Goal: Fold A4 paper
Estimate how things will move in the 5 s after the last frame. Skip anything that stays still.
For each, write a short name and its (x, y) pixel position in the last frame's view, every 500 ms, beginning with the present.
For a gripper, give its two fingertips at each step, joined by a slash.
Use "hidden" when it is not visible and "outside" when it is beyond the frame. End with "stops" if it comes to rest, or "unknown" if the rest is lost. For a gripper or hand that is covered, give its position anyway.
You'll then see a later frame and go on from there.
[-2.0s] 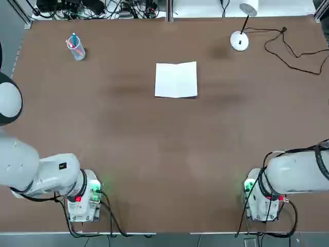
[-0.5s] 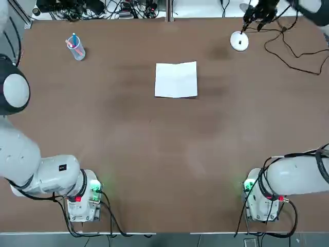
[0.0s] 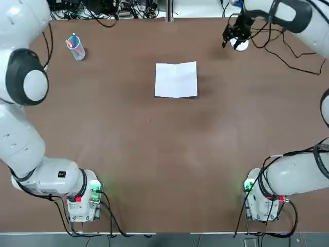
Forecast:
left gripper: (115, 20)/(119, 17) (129, 28)/(132, 27) (140, 37)/(143, 36) (152, 47)/(155, 45) (157, 57)/(159, 56) (158, 67)/(161, 66) stops
right gripper: (223, 47)/(235, 49) (217, 60)/(225, 62) (210, 72)/(215, 74) (203, 83)/(206, 86) (201, 85)/(203, 88) (200, 85)/(202, 87) (196, 84)/(197, 87) (194, 80)/(195, 83) (190, 79)/(191, 82) (185, 78)/(187, 81) (180, 80)/(181, 82)

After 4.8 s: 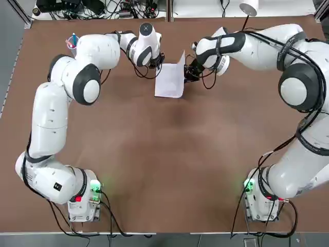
left gripper: (158, 69)/(160, 68) (158, 69)/(160, 68) (158, 69)/(160, 68) (157, 69)/(160, 68) (147, 60)/(151, 59) (141, 52)/(148, 49) (136, 46)/(145, 40) (131, 41)/(141, 31) (118, 34)/(130, 24) (101, 27)/(113, 18) (81, 19)/(94, 12)
right gripper: (182, 80)/(184, 82) (175, 79)/(177, 82) (173, 87)/(175, 89) (172, 90)/(174, 93) (172, 93)/(173, 95) (171, 91)/(172, 93) (171, 85)/(172, 87) (171, 80)/(172, 82) (172, 74)/(173, 76) (172, 68)/(174, 70) (173, 64)/(174, 66)

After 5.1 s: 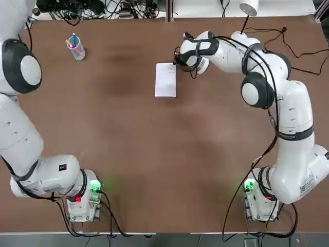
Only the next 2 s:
right gripper: (173, 63)/(174, 65) (174, 51)/(180, 55) (182, 42)/(192, 47) (223, 35)/(237, 36) (266, 19)/(283, 17)

